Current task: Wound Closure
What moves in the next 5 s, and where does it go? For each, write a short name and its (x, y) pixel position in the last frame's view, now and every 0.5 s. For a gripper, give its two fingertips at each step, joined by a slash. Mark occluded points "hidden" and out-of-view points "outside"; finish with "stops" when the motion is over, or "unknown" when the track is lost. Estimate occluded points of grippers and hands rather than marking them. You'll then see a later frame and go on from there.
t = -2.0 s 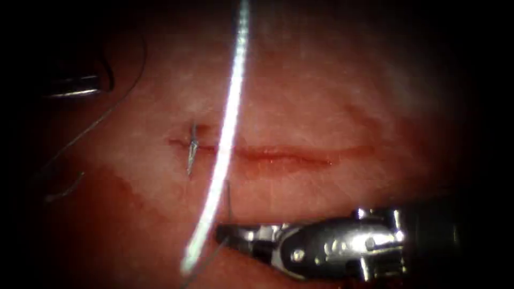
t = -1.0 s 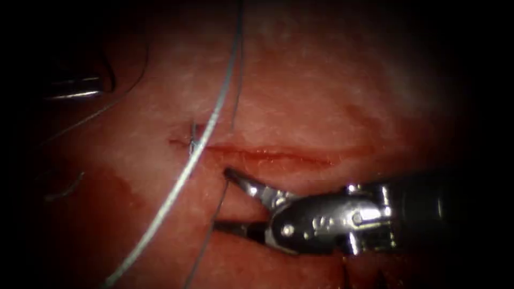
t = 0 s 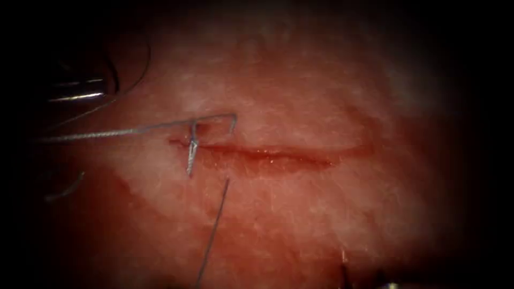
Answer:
gray suture thread: (185, 136) (199, 139) (214, 142) (228, 144) (228, 159) (227, 173) (227, 179) stops
curved needle with thread: (116, 76) (116, 76) (117, 76) (117, 76) (117, 76) (117, 76) (117, 73) (118, 68) (106, 60) (110, 74) (115, 87)
left gripper: (105, 82)/(107, 93) (106, 82)/(107, 94) (106, 83)/(108, 94) (107, 83)/(108, 95) (107, 83)/(108, 95) (107, 83)/(108, 95) (107, 79)/(114, 102) (107, 70)/(123, 113) (82, 64)/(104, 119) (122, 117)/(134, 182) (162, 169)/(163, 246)
right gripper: outside outside outside (196, 275)/(196, 284) outside outside outside outside outside outside (263, 283)/(259, 288)

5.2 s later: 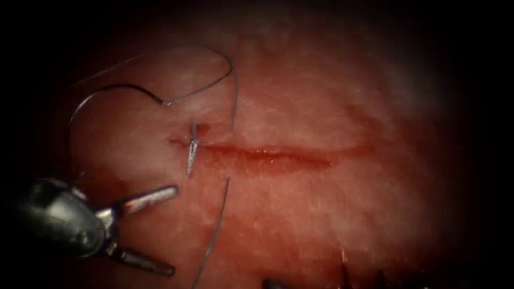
gray suture thread: (227, 180) (227, 180) (227, 180) (227, 180) (227, 180) (228, 181) (229, 182) (229, 183) (229, 183) (235, 179) (245, 171)
left gripper: (177, 190)/(174, 271) (195, 219)/(186, 283) (186, 217)/(178, 271) (185, 235)/(178, 278) outside outside (224, 256)/(222, 266) (230, 241)/(228, 253) (226, 253)/(224, 265) (221, 244)/(218, 277) (214, 218)/(210, 285)
right gripper: (263, 283)/(259, 288) (314, 272)/(304, 288) (332, 266)/(320, 288) (323, 267)/(312, 288) (318, 267)/(308, 288) (303, 260)/(292, 288) (260, 200)/(248, 253) (232, 181)/(221, 246) (212, 216)/(208, 249) (221, 208)/(221, 218) (253, 169)/(253, 178)

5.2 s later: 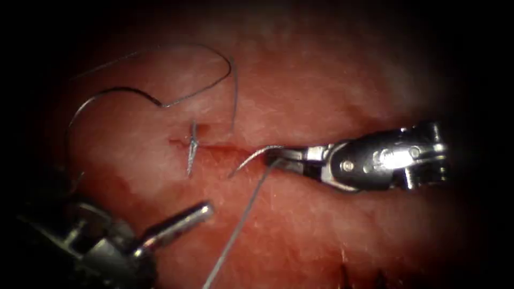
gray suture thread: (249, 169) (250, 167) (251, 165) (239, 157) (218, 145) (197, 132) (204, 144) (211, 153) (212, 156) (207, 154) (204, 154)
left gripper: (211, 207)/(207, 288) (224, 225)/(220, 288) (236, 242)/(233, 288) (216, 233)/(214, 267) (174, 207)/(173, 230) (133, 181)/(133, 193) (164, 188)/(164, 199) (191, 206)/(191, 218) (194, 254)/(194, 266) (174, 223)/(175, 235) (163, 201)/(163, 213)
right gripper: (266, 153)/(266, 161) (269, 143)/(269, 151) (273, 132)/(273, 140) (281, 129)/(281, 138) (293, 132)/(293, 141) (305, 135)/(305, 144) (255, 133)/(255, 141) (210, 125)/(208, 142) (192, 99)/(180, 153) (194, 103)/(181, 158) (194, 107)/(181, 163)

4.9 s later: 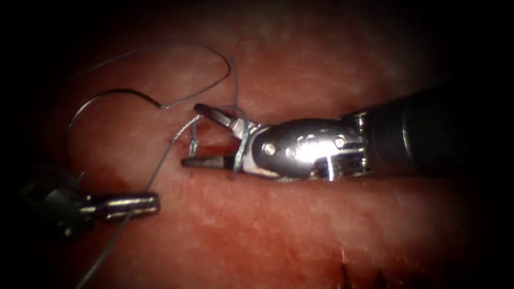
gray suture thread: (202, 153) (211, 158) (209, 170) (198, 165) (187, 144) (188, 146) (192, 153) (197, 161) (203, 173) (207, 182) (211, 187)
left gripper: (159, 197)/(160, 210) (180, 235)/(181, 247) (177, 234)/(177, 248) (186, 165)/(186, 180) (216, 75)/(216, 88) (216, 75)/(217, 87) (210, 98)/(210, 109) (203, 121)/(203, 130) (210, 171)/(210, 180) (213, 191)/(213, 202) (218, 194)/(218, 205)
right gripper: (195, 107)/(181, 163) (191, 104)/(177, 159) (187, 111)/(174, 166) (187, 122)/(173, 175) (187, 128)/(174, 181) (190, 129)/(179, 182) (193, 128)/(184, 182) (197, 128)/(190, 182) (213, 117)/(198, 168) (228, 109)/(209, 155) (243, 102)/(218, 142)

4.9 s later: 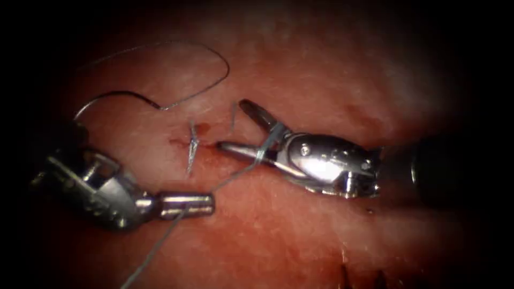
gray suture thread: (210, 189) (210, 184) (182, 150) (176, 123) (194, 113) (213, 104) (220, 106) (221, 113) (206, 114) (179, 124) (194, 179)
left gripper: (214, 199)/(214, 210) (220, 187)/(220, 198) (195, 119)/(195, 130) outside outside outside outside outside outside (220, 68)/(222, 81) (208, 196)/(208, 209)
right gripper: (241, 103)/(218, 145) (230, 103)/(211, 131) (217, 112)/(209, 125) (216, 132)/(212, 139) (216, 157)/(211, 163) (217, 182)/(211, 188) (215, 204)/(208, 211) (212, 222)/(205, 229) (218, 222)/(201, 242) (235, 214)/(201, 261) (223, 197)/(215, 213)

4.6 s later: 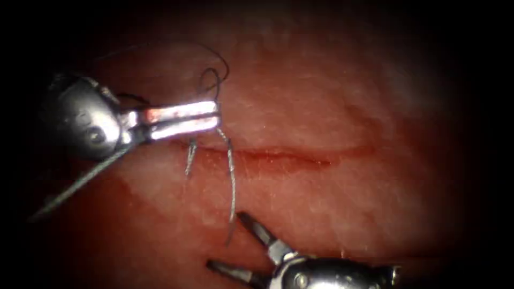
gray suture thread: (181, 140) (197, 189) (205, 181) (189, 177) (179, 170) (177, 169) (178, 169) (180, 171) (181, 173) (183, 180) (194, 200)
left gripper: (218, 107)/(219, 122) (206, 218)/(205, 231) (217, 222)/(214, 235) (190, 191)/(188, 201) (190, 160)/(189, 170) (194, 149)/(192, 159) (194, 148)/(192, 159) (191, 150)/(190, 160) (189, 151)/(188, 162) (187, 172)/(186, 182) (185, 233)/(183, 243)
right gripper: (239, 214)/(206, 263) (218, 193)/(218, 201) (174, 128)/(174, 136) (167, 120)/(167, 128) (169, 151)/(171, 159) (196, 179)/(201, 185) (199, 193)/(213, 206) (202, 197)/(231, 219) (214, 208)/(240, 227) (223, 219)/(231, 223) (224, 194)/(232, 199)

